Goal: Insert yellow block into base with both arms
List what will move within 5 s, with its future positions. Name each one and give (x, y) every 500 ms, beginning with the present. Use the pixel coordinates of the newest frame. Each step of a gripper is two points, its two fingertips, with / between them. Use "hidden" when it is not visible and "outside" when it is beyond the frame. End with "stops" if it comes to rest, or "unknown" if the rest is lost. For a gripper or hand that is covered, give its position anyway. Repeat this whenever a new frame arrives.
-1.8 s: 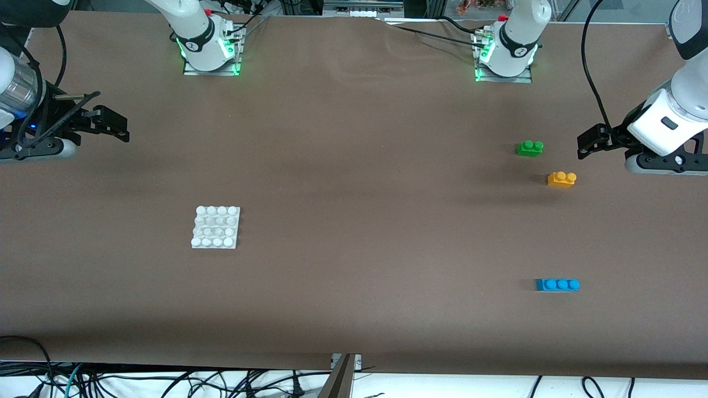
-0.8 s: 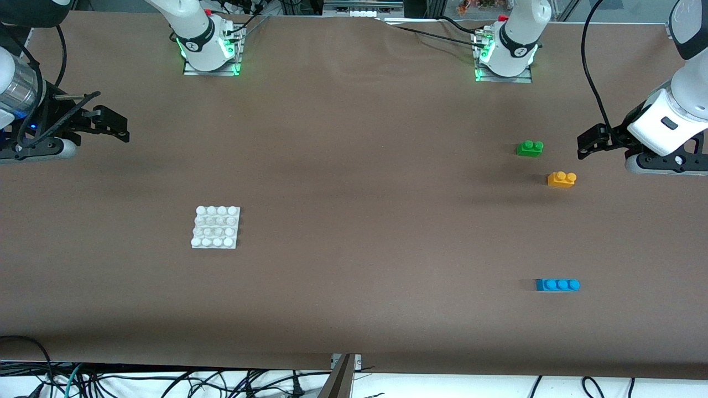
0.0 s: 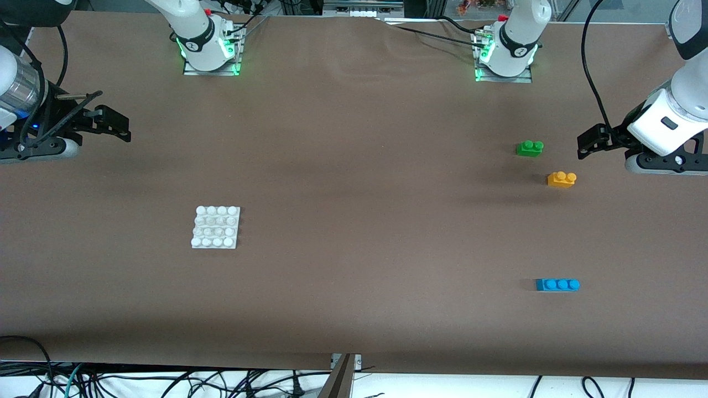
robot's right gripper: (83, 141)/(127, 138) (83, 141)/(127, 138) (83, 141)/(127, 138) (82, 142)/(126, 139) (82, 143)/(126, 140) (82, 143)/(126, 140) (82, 143)/(126, 140) (82, 143)/(126, 140) (89, 156)/(132, 153) (111, 180)/(151, 177) (149, 210)/(182, 208)

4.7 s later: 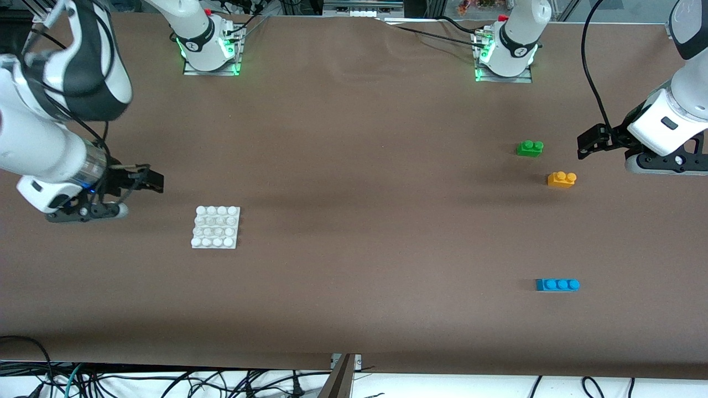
white studded base plate: (216, 227) (216, 227) (216, 227) (216, 227) (216, 227) (216, 227) (216, 227) (220, 228) (234, 229) (259, 226) (286, 223)
robot's right gripper: (120, 191)/(159, 188) (159, 217)/(192, 216) (176, 224)/(205, 226) (181, 229)/(209, 232) (184, 229)/(211, 232) (183, 229)/(210, 232) (188, 229)/(213, 233) (197, 231)/(214, 233) (210, 232)/(227, 234) (235, 232)/(253, 235) (265, 227)/(283, 229)

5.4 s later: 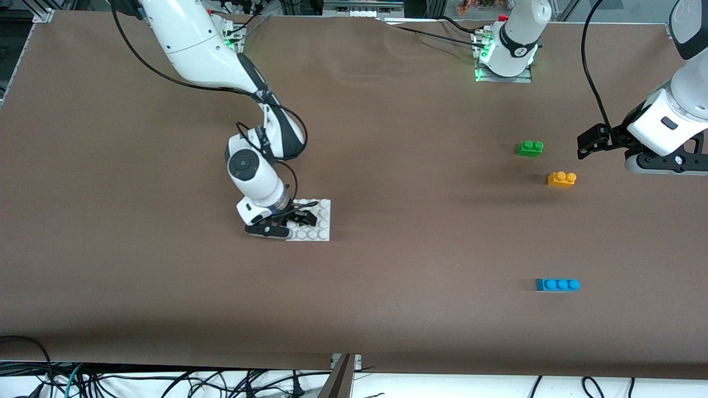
white studded base plate: (309, 220) (338, 210) (363, 201) (373, 194) (379, 192) stops
robot's left gripper: (581, 155)/(624, 156) (581, 155)/(624, 156) (581, 155)/(624, 156) (580, 155)/(624, 156) (580, 155)/(623, 156) (577, 154)/(619, 156) (581, 161)/(623, 161) (582, 162)/(623, 163) (579, 157)/(618, 157) (571, 165)/(606, 166) (557, 168)/(588, 172)
robot's right gripper: (287, 224)/(305, 226) (319, 219)/(337, 222) (342, 206)/(361, 206) (351, 200)/(369, 200) (356, 199)/(375, 200) (346, 207)/(373, 210) (292, 205)/(323, 211) (149, 177)/(186, 179) (66, 128)/(111, 127) (63, 134)/(108, 133) (57, 135)/(102, 135)

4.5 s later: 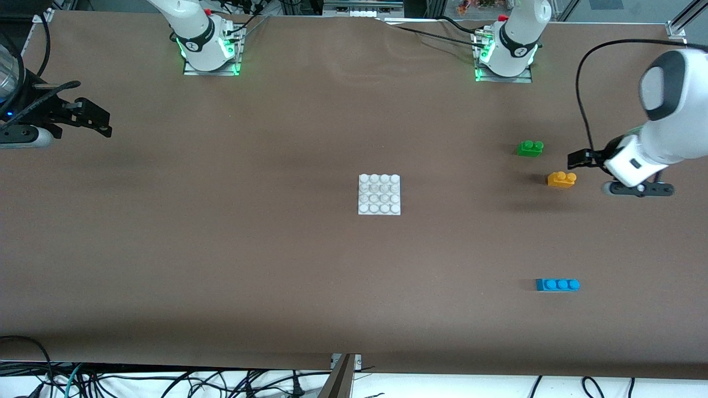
yellow block: (562, 179) (562, 179) (562, 179) (562, 179) (560, 181) (540, 173) (479, 176) (427, 180) hidden (381, 188) (379, 188)
robot's left gripper: (570, 165)/(605, 166) (557, 168)/(588, 172) (552, 175)/(581, 179) (549, 174)/(577, 179) (551, 177)/(570, 180) (535, 171)/(557, 174) (480, 168)/(504, 173) (405, 184)/(428, 190) (378, 187)/(400, 189) (370, 181)/(391, 183) (368, 183)/(388, 185)
robot's right gripper: (63, 134)/(108, 133) (57, 135)/(102, 135) (43, 130)/(90, 131) (56, 128)/(101, 128) (68, 126)/(110, 132) stops

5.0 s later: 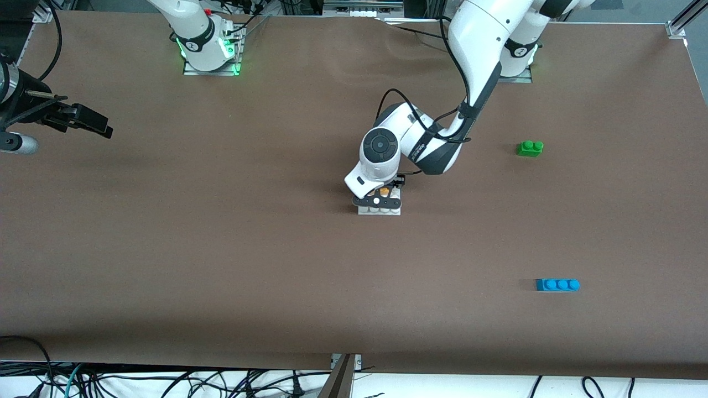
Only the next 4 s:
robot's left gripper: (368, 184)/(388, 185) (369, 183)/(389, 185) (369, 183)/(389, 185) (368, 185)/(388, 186) (365, 183)/(393, 184) (382, 172)/(417, 170) (473, 165)/(513, 162) (579, 163)/(620, 163) (579, 147)/(620, 147)

